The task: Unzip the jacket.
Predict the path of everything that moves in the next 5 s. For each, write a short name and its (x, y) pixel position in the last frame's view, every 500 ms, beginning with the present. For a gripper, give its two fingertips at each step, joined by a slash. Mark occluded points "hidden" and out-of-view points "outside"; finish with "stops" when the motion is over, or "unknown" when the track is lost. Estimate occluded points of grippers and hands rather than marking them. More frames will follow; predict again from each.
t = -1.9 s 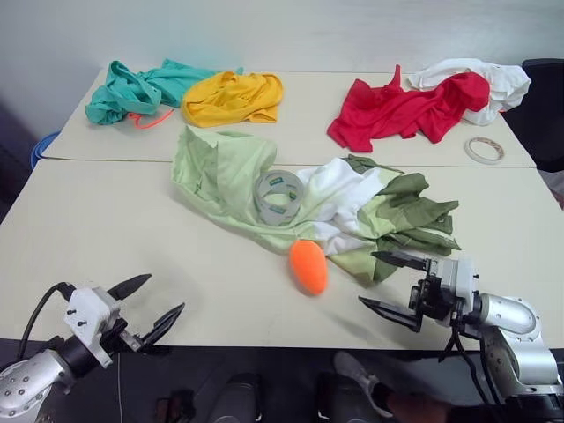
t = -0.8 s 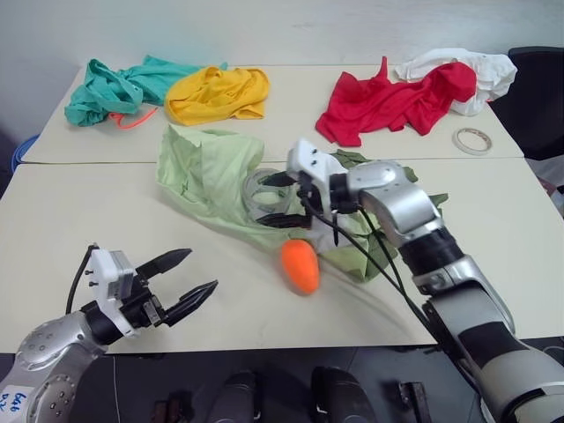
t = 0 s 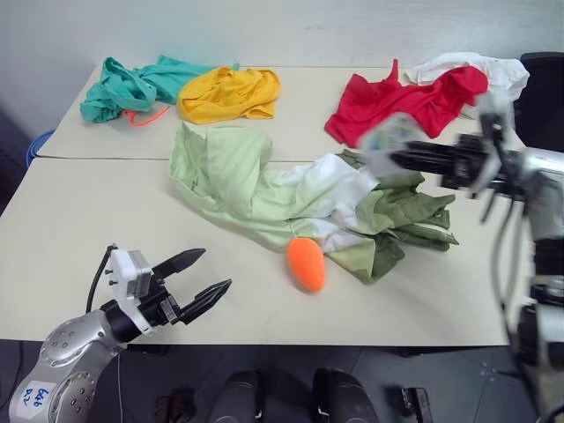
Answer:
green and white jacket: (304, 203) (297, 202) (297, 202) (300, 201) (291, 187) (294, 181) (303, 182) (311, 183) (312, 192) (287, 235) (282, 243)
clear packing tape roll: (390, 145) (501, 209) (499, 210) (501, 211) (498, 208) (496, 207) (500, 209) (508, 214) (513, 218) (506, 217) (506, 217)
orange carrot plush zipper charm: (306, 263) (300, 262) (300, 262) (303, 262) (296, 260) (289, 255) (290, 252) (296, 251) (292, 262) (251, 320) (243, 328)
left gripper: (206, 249)/(232, 279) (216, 239)/(238, 269) (207, 219)/(231, 250) (221, 218)/(244, 249) (219, 221)/(243, 252) (218, 214)/(243, 243) (238, 214)/(256, 248) (262, 207)/(274, 244) (273, 219)/(277, 244) (239, 285)/(241, 298) (235, 289)/(236, 302)
right gripper: (401, 144)/(388, 156) (496, 204)/(480, 213) (425, 178)/(410, 217) (297, 182)/(291, 210) (314, 131)/(313, 147) (331, 113)/(334, 123) (362, 184)/(360, 211) (376, 244)/(360, 276) (372, 255)/(356, 272) (384, 280)/(380, 291) (387, 274)/(385, 311)

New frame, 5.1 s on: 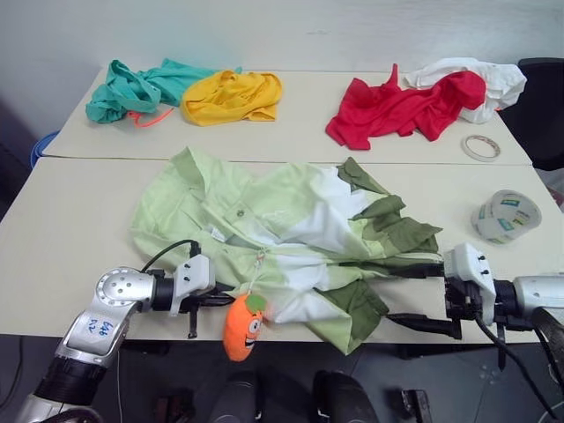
green and white jacket: (282, 243) (282, 243) (285, 253) (289, 265) (293, 266) (294, 264) (295, 260) (292, 253) (289, 253) (292, 253) (294, 255)
clear packing tape roll: (507, 217) (507, 217) (505, 215) (502, 213) (504, 212) (499, 209) hidden (492, 204) (486, 202) (488, 204) (494, 208)
orange carrot plush zipper charm: (243, 327) (242, 324) (240, 343) (237, 366) (238, 369) (236, 364) (232, 338) (218, 311) (215, 312) (216, 313) (250, 284)
left gripper: (235, 287)/(236, 300) (238, 285)/(240, 296) (223, 293)/(223, 318) (205, 304)/(203, 344) (196, 295)/(201, 335) (202, 288)/(211, 330) (199, 290)/(212, 332) (174, 306)/(190, 343) (154, 266)/(169, 308) (183, 257)/(190, 301) (222, 248)/(227, 289)
right gripper: (388, 271)/(385, 315) (377, 262)/(375, 280) (406, 263)/(410, 282) (428, 256)/(439, 286) (407, 220)/(408, 242) (378, 203)/(373, 219) (356, 181)/(350, 194) (358, 171)/(352, 197) (306, 229)/(318, 271) (220, 286)/(234, 318) (264, 269)/(264, 285)

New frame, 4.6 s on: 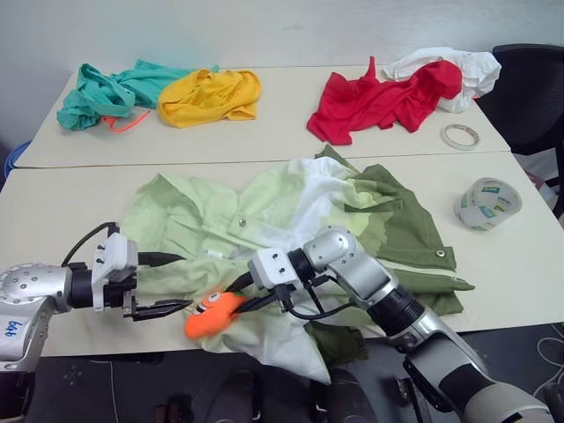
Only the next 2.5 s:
green and white jacket: (292, 253) (295, 255) (300, 257) (302, 259) stops
clear packing tape roll: (488, 204) (496, 208) (503, 213) (497, 212) (492, 211) (486, 211)
orange carrot plush zipper charm: (216, 314) (259, 277) (318, 242) (387, 245) (456, 248) (506, 252)
left gripper: (186, 258)/(193, 301) (231, 246)/(235, 286) (268, 235)/(271, 271) (257, 238)/(264, 272) (246, 240)/(257, 273) (228, 230)/(241, 266)
right gripper: (224, 292)/(233, 312) (274, 263)/(272, 278) (340, 238)/(329, 247) (412, 235)/(407, 245) (485, 231)/(486, 243) (523, 210)/(528, 223)

